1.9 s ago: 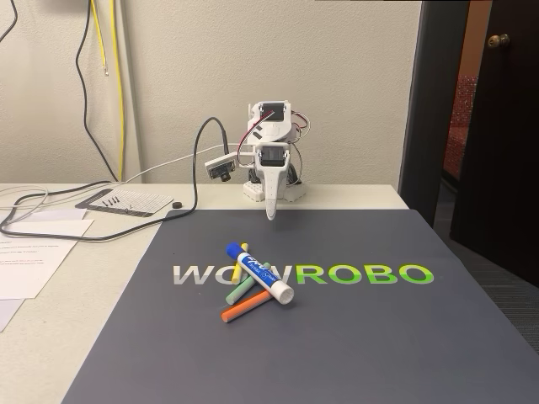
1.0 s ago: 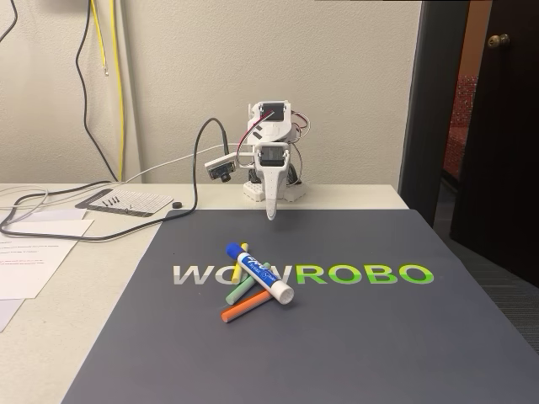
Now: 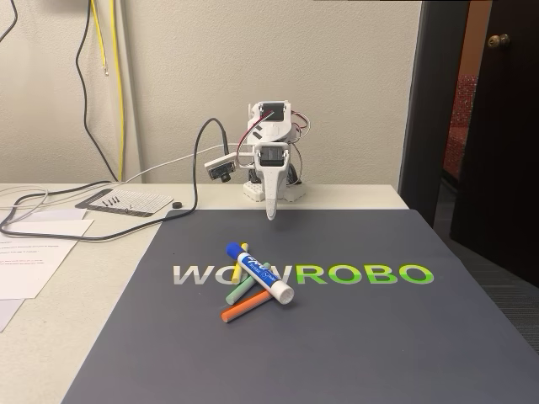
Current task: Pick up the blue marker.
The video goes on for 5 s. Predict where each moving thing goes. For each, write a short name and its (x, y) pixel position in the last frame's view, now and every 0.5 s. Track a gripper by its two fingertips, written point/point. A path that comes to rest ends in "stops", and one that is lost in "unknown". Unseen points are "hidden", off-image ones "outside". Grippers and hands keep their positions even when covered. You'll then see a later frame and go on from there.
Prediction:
gripper: (271, 218)/(271, 218) (271, 218)/(271, 218) (271, 214)/(271, 214) (268, 174)/(268, 174) (260, 159)/(261, 158) (249, 168)/(249, 167) (246, 176)/(247, 176) (257, 197)/(259, 197) (259, 217)/(261, 217) (251, 225)/(289, 226) (243, 249)/(288, 251)

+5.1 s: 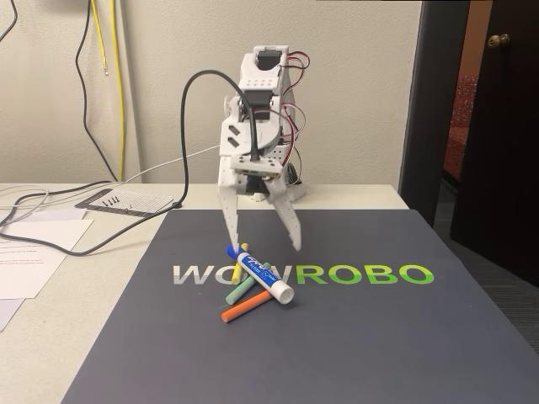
blue marker: (259, 273) (259, 273) (259, 273) (255, 275) (255, 257) (256, 234) (257, 211) (266, 177) (278, 141) (283, 130) (285, 134)
gripper: (240, 253)/(285, 256) (232, 265)/(277, 269) (224, 276)/(268, 280) (228, 282)/(265, 285) (233, 288)/(245, 288) (239, 283)/(245, 283) (254, 231)/(260, 231) (277, 185)/(282, 185) (288, 150)/(290, 148) (290, 139)/(290, 137) (297, 152)/(297, 149)

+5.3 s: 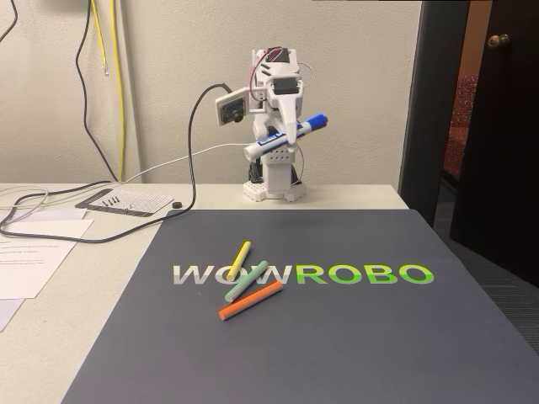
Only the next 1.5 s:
blue marker: (286, 137) (270, 140) (269, 144) (268, 147)
gripper: (294, 152)/(294, 149) (276, 156)/(276, 152) (273, 161)/(273, 157) (273, 161)/(273, 157)

